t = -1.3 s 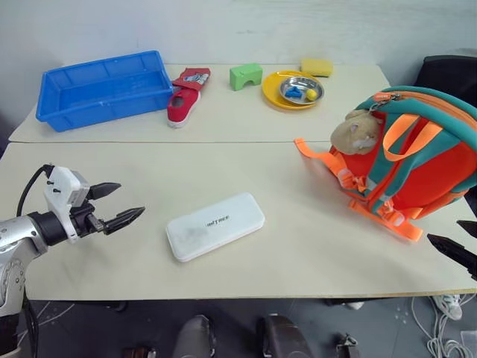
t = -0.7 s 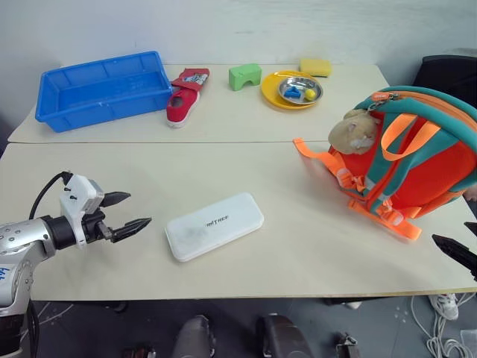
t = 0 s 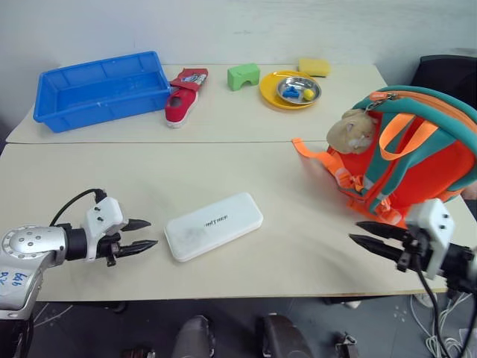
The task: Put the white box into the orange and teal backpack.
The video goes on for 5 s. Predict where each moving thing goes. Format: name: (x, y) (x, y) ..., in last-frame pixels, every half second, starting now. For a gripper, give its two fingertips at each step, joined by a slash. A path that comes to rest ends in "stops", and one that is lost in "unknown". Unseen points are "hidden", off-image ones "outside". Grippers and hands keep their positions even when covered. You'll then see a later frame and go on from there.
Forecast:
white box: (215, 227) (222, 222) (236, 212) (244, 206) (245, 205) (251, 203) (256, 200) (260, 185) (265, 156) (241, 139) (240, 130)
orange and teal backpack: (408, 155) (408, 155) (408, 155) (408, 155) (408, 155) (415, 159) (417, 158) (414, 155) (407, 151) (405, 149) (393, 163)
beige plush zipper charm: (352, 133) (354, 133) (354, 133) (354, 133) (354, 133) (362, 136) (364, 135) (359, 133) (352, 130) (348, 125) (336, 145)
left gripper: (158, 242)/(151, 224) (174, 233)/(172, 228) (192, 220)/(191, 216) (196, 208)/(191, 203) (195, 201)/(185, 200) (225, 200)/(215, 201) (242, 199)/(233, 201) (247, 188)/(241, 191) (248, 163)/(242, 168) (230, 147)/(225, 152) (227, 141)/(222, 146)
right gripper: (349, 235)/(355, 223) (300, 211)/(301, 209) (288, 209)/(288, 206) (291, 212)/(292, 209) (295, 209)/(297, 207) (296, 209)/(297, 206) (302, 212)/(303, 209) (345, 217)/(362, 211) (400, 180)/(435, 177) (368, 166)/(389, 164) (351, 182)/(364, 181)

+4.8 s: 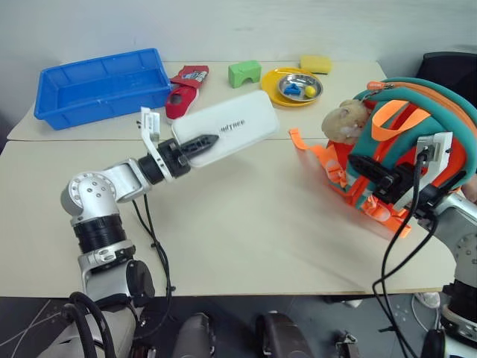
white box: (227, 128) (260, 132) (285, 111) (278, 138) (295, 157) hidden hidden hidden hidden hidden hidden
orange and teal backpack: (403, 147) (377, 187) (388, 208) (388, 207) (388, 202) (383, 193) (386, 194) (386, 196) (381, 197) (373, 196) (378, 188)
beige plush zipper charm: (345, 122) (322, 180) (323, 195) (326, 198) (327, 196) (317, 186) (327, 186) (329, 183) (299, 167) (256, 169) (271, 197)
left gripper: (219, 137)/(215, 143) (239, 147)/(233, 151) (249, 131)/(242, 133) (254, 151)/(252, 143) (292, 171)/(294, 157) (328, 179)/(332, 152) (326, 194)/(327, 157) (322, 198)/(319, 158) (288, 173)/(286, 149) (246, 169)/(247, 157) (263, 198)/(260, 186)
right gripper: (348, 157)/(361, 156) (356, 220)/(367, 218) (373, 251)/(383, 248) (374, 249)/(383, 246) (365, 241)/(376, 239) (353, 229)/(364, 228) (350, 227)/(361, 226) (348, 228)/(360, 227) (353, 232)/(364, 230) (361, 234)/(372, 232) (364, 220)/(374, 219)

